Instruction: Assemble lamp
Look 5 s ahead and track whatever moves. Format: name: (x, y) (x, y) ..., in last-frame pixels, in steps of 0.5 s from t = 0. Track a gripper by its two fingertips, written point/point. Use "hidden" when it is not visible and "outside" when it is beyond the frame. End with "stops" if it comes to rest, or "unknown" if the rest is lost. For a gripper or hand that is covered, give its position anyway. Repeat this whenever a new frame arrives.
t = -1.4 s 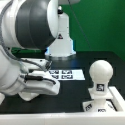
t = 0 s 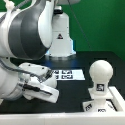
white lamp shade: (40, 84) (36, 84) (33, 73) (35, 65) (43, 53) (56, 38) (77, 27) (99, 27) (106, 36) (104, 45) (102, 52)
gripper: (30, 91)/(42, 94) (35, 93)/(37, 93) (35, 91)/(36, 91) (35, 65)/(37, 65) (45, 56)/(46, 56) (52, 39)/(54, 38) (78, 20)/(80, 20) (102, 7)/(105, 7) (119, 21)/(122, 20) (117, 30)/(120, 29) (113, 33)/(115, 33)

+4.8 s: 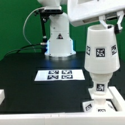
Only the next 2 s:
white lamp shade: (102, 50) (102, 55) (104, 66) (103, 72) (102, 79)
white lamp base with bulb: (100, 89) (100, 89) (102, 87) stops
gripper: (113, 33)/(115, 33) (113, 39)/(115, 39) (116, 52)/(118, 52) (108, 55)/(124, 52) (93, 31)/(122, 26)

